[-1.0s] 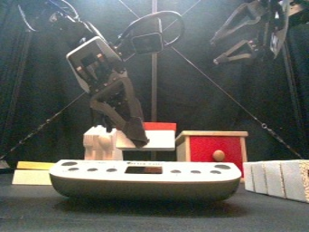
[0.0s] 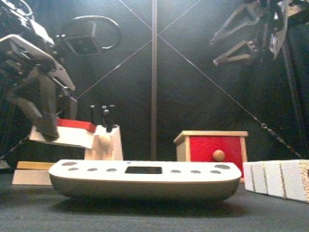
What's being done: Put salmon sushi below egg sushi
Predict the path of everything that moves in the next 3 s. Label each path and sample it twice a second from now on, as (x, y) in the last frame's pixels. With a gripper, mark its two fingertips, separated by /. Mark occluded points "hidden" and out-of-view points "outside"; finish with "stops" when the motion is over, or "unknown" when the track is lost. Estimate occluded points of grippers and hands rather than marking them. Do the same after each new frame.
salmon sushi toy: (62, 133) (30, 150) (18, 164) (21, 162) (23, 163) (19, 173) (18, 176)
left gripper: (51, 140)/(68, 132) (8, 157)/(35, 146) (0, 170)/(25, 158) (0, 168)/(27, 157) (1, 168)/(31, 157) (0, 169)/(31, 159) (0, 170)/(31, 161)

